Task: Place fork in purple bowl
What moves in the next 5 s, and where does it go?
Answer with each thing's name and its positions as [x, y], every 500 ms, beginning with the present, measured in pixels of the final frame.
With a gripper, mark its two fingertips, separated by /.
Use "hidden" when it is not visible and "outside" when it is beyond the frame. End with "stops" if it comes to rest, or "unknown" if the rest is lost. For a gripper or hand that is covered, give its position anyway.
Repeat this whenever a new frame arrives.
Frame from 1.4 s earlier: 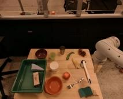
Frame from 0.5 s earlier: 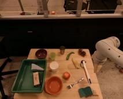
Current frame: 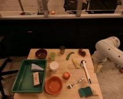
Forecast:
robot's right gripper: [95, 72]/[92, 58] [95, 72]/[92, 58] [93, 76]/[88, 62] [88, 80]/[82, 66] [87, 80]/[81, 67] [86, 81]/[79, 68] [80, 84]/[70, 72] [78, 85]/[69, 73] [79, 84]/[71, 72] [79, 85]/[71, 73] [80, 86]/[72, 73]

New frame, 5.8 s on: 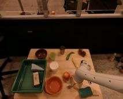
silver fork: [75, 83] [75, 83] [75, 83] [75, 83] [75, 82] [74, 82] [74, 80] [70, 78] [66, 75] [63, 73] [60, 71]
robot's right gripper: [78, 87]/[71, 75] [78, 88]/[70, 76] [77, 87]/[70, 77] [75, 83]/[73, 80] [74, 82]/[74, 81] [74, 82]/[74, 82] [74, 80]/[74, 79] [70, 78]/[70, 77] [63, 73]/[62, 72] [61, 71]/[60, 71] [61, 71]/[60, 70]

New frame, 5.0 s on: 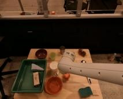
silver fork: [60, 71] [56, 66] [54, 62] [52, 60] [50, 59] [49, 58] [48, 57] [45, 55] [41, 53] [39, 53] [38, 53]
robot's right gripper: [61, 71]/[60, 70] [56, 66]/[56, 66] [55, 63]/[54, 62] [53, 59]/[52, 58] [50, 57]/[50, 57] [49, 57]/[48, 57] [48, 57]/[48, 57] [44, 54]/[44, 54] [40, 53]/[40, 52] [38, 52]/[38, 52] [37, 52]/[36, 52]

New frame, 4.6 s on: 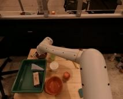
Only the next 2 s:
robot's right gripper: [38, 52]/[37, 52] [37, 52]/[36, 52] [38, 51]/[38, 51] [39, 52]/[38, 51] [41, 55]/[36, 48]

